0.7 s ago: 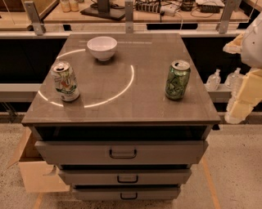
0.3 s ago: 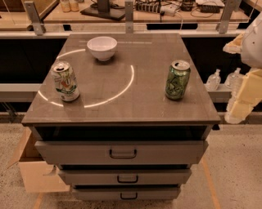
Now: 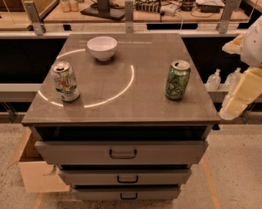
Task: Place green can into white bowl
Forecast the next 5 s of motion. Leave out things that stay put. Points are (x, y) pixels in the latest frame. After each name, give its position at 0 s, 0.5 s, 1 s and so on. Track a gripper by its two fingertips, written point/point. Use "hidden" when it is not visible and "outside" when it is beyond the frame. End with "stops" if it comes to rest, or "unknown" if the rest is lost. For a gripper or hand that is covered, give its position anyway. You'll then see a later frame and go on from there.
green can: (178, 80) (178, 80) (178, 80) (178, 80) (178, 80) (178, 80) (178, 80) (170, 72) (156, 47) (140, 35) (127, 26)
robot gripper: (224, 116)/(224, 49) (217, 106)/(227, 54) (209, 100)/(224, 56) (201, 96)/(218, 57) (192, 93)/(212, 58) (182, 88)/(195, 62) (171, 82)/(179, 65) (163, 71)/(168, 58) (149, 46)/(154, 34) (131, 32)/(137, 23) (118, 22)/(124, 14)

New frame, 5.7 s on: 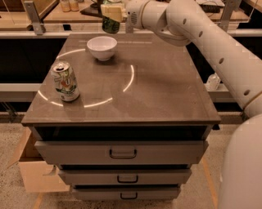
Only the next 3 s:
green can: (111, 15) (101, 21) (96, 29) (97, 34) (101, 39) stops
robot gripper: (102, 9)/(109, 4) (91, 17)/(99, 11) (86, 25)/(94, 19) (87, 31)/(95, 24) (90, 36)/(99, 29) (95, 41)/(110, 27) (115, 38)/(126, 29)

